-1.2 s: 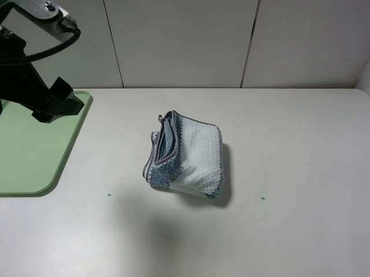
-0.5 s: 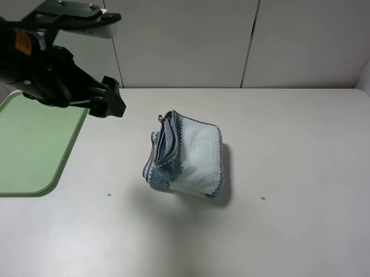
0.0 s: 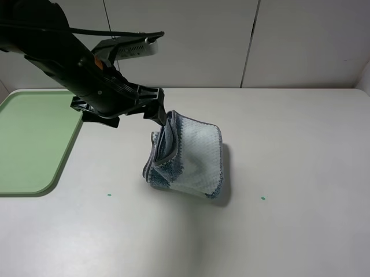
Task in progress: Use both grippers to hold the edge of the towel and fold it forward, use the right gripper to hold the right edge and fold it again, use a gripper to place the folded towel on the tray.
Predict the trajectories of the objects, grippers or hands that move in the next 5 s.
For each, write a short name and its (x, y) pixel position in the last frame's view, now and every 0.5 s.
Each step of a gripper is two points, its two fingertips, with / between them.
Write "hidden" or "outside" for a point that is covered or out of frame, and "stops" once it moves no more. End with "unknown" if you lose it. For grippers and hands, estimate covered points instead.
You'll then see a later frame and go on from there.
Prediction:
folded blue and white towel: (186, 157) (186, 157) (186, 158) (186, 158) (187, 157) (185, 155) (183, 155) (176, 152) (151, 143) (116, 133) (87, 126)
black gripper: (163, 123)/(116, 126) (175, 142)/(131, 147) (179, 154)/(135, 159) (183, 163)/(141, 168) (183, 164)/(151, 169) (173, 161)/(163, 163) (169, 159)/(160, 161) (163, 154)/(154, 155) (144, 140)/(135, 141) (112, 127)/(104, 128) (82, 121)/(73, 122)

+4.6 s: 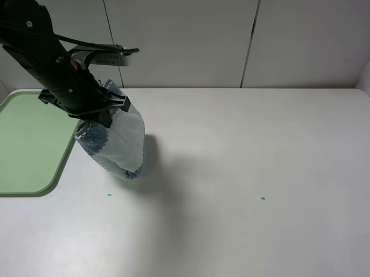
folded blue and white towel: (112, 132) (83, 126) (54, 119) (30, 115) (22, 124) (15, 133) (8, 141) (5, 142) stops
black gripper: (108, 126)/(100, 127) (78, 120)/(70, 121) (48, 114)/(40, 115) (23, 111)/(15, 112) (19, 115)/(9, 118) (15, 119)/(4, 124) (12, 123)/(0, 129) outside outside outside outside

